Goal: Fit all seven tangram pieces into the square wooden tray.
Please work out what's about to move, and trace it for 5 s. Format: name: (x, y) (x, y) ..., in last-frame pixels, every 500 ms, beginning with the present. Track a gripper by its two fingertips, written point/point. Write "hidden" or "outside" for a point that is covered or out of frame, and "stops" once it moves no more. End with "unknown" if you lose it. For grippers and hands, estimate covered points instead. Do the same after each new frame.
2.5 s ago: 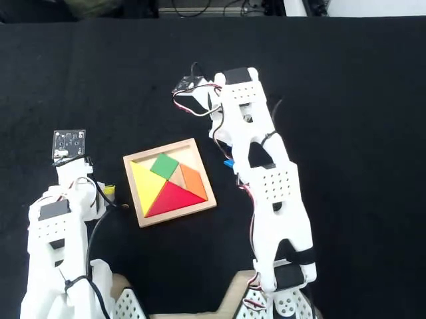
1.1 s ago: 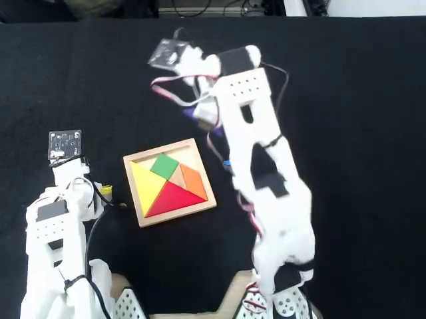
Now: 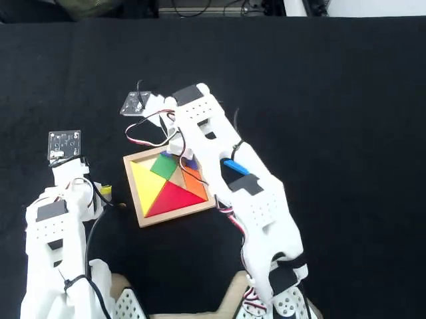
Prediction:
left gripper: (93, 198)/(111, 193) (93, 198)/(111, 193) (93, 198)/(111, 193) (93, 198)/(111, 193) (93, 198)/(111, 193) (93, 198)/(111, 193) (97, 198)/(115, 193) (116, 178)/(135, 174) (179, 158)/(202, 157) (223, 158)/(248, 160) (228, 162)/(250, 166)
right gripper: (180, 158)/(186, 153) (182, 156)/(188, 152) (180, 159)/(188, 152) (176, 156)/(188, 148) (176, 156)/(188, 148) (220, 122)/(233, 117) (280, 139)/(293, 134) (314, 170)/(327, 167) (314, 187)/(328, 187) (307, 191)/(321, 191) (304, 193)/(318, 192)

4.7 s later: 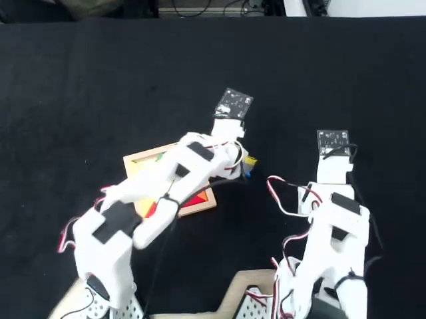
small blue triangle: (239, 165) (234, 168) (228, 171) (225, 173) (225, 173) (227, 175) stops
left gripper: (230, 161)/(254, 164) (227, 163)/(247, 167) (222, 164)/(239, 169) (216, 163)/(231, 168) (213, 165)/(226, 170) (215, 175)/(226, 179) (218, 184)/(228, 187) (217, 186)/(225, 189) (214, 175)/(225, 178) (216, 166)/(235, 161) (216, 172)/(236, 165)
right gripper: (305, 193)/(319, 193) (303, 193)/(317, 192) (302, 192)/(315, 192) (302, 192)/(315, 191) (302, 192)/(315, 191) (302, 192)/(315, 191) (302, 192)/(315, 191) (302, 192)/(315, 191) (306, 192)/(319, 192) (320, 190)/(334, 193) (321, 189)/(335, 192)

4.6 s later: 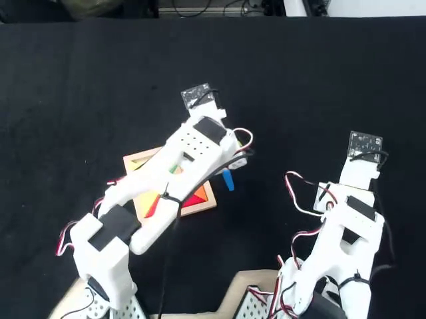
small blue triangle: (228, 179) (228, 179) (228, 179) (227, 179) (225, 180) hidden hidden (146, 136) hidden hidden hidden
left gripper: (216, 165)/(236, 158) (216, 174)/(236, 167) (220, 177)/(238, 170) (223, 179)/(237, 174) (221, 179)/(230, 177) (172, 158)/(178, 162) (138, 139)/(142, 146) (144, 142)/(147, 149) (147, 155)/(149, 162) (146, 156)/(150, 165) (144, 158)/(148, 169)

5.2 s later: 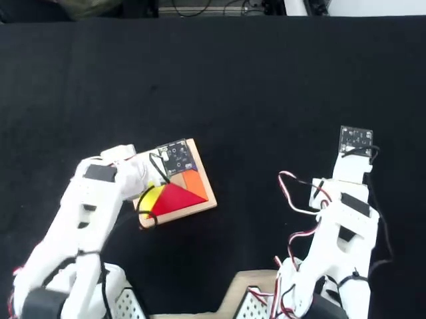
purple triangle: (183, 156) (183, 156) (186, 157) (189, 158) (196, 162) (203, 166) (206, 167) (206, 167) (204, 167) hidden (204, 166)
small blue triangle: hidden hidden hidden (151, 161) (159, 161) (166, 160) stops
square wooden tray with tangram pieces: (170, 183) (170, 183) (172, 183) (174, 183) (177, 185) (181, 187) stops
left gripper: (143, 161)/(147, 171) (131, 160)/(138, 167) (127, 162)/(134, 167) (122, 165)/(130, 167) (123, 169)/(131, 171) (124, 173)/(132, 175) (122, 176)/(130, 177) (120, 176)/(128, 177) (120, 176)/(128, 177) (105, 174)/(113, 173) (74, 191)/(82, 188)
right gripper: (317, 187)/(331, 189) (317, 187)/(331, 189) (313, 187)/(327, 188) (310, 187)/(324, 188) (274, 178)/(287, 177) (239, 170)/(250, 166) (220, 163)/(230, 159) (220, 162)/(229, 158) (219, 160)/(228, 156) (196, 171)/(202, 165) (180, 221)/(183, 213)

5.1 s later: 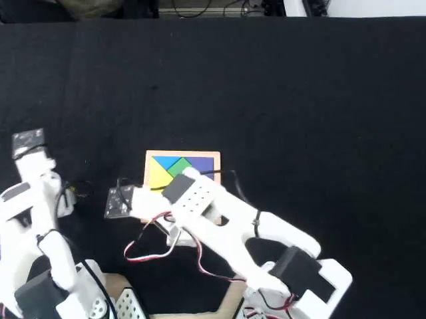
purple triangle: (204, 166) (204, 165) (204, 162) hidden (204, 158) stops
left gripper: (67, 195)/(75, 193) (57, 204)/(65, 201) (57, 204)/(65, 201) (58, 179)/(69, 176) (53, 64)/(83, 57) (31, 68)/(67, 59) (67, 85)/(101, 80) (71, 115)/(99, 106) (79, 144)/(107, 135) (91, 175)/(131, 168) (103, 206)/(155, 200)
right gripper: (178, 232)/(180, 224) (179, 231)/(181, 223) (180, 219)/(182, 212) (193, 186)/(197, 179) (270, 87)/(286, 82) (277, 79)/(289, 76) (277, 74)/(285, 72) (264, 116)/(273, 116) (256, 148)/(272, 151) (254, 168)/(290, 174) (253, 189)/(307, 197)

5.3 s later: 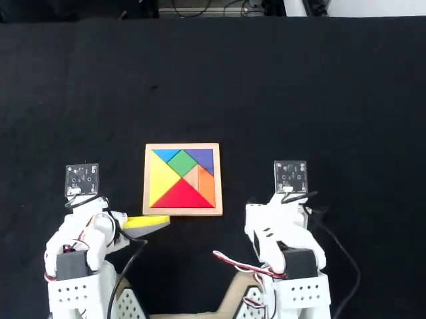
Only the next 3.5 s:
left gripper: (110, 224)/(169, 220) (107, 223)/(146, 221) (105, 223)/(123, 221) (106, 222)/(115, 220) (109, 220)/(118, 219) stops
right gripper: (252, 201)/(317, 211) (255, 206)/(298, 212) (259, 211)/(280, 213) (259, 214)/(270, 214) (255, 215)/(266, 214) stops

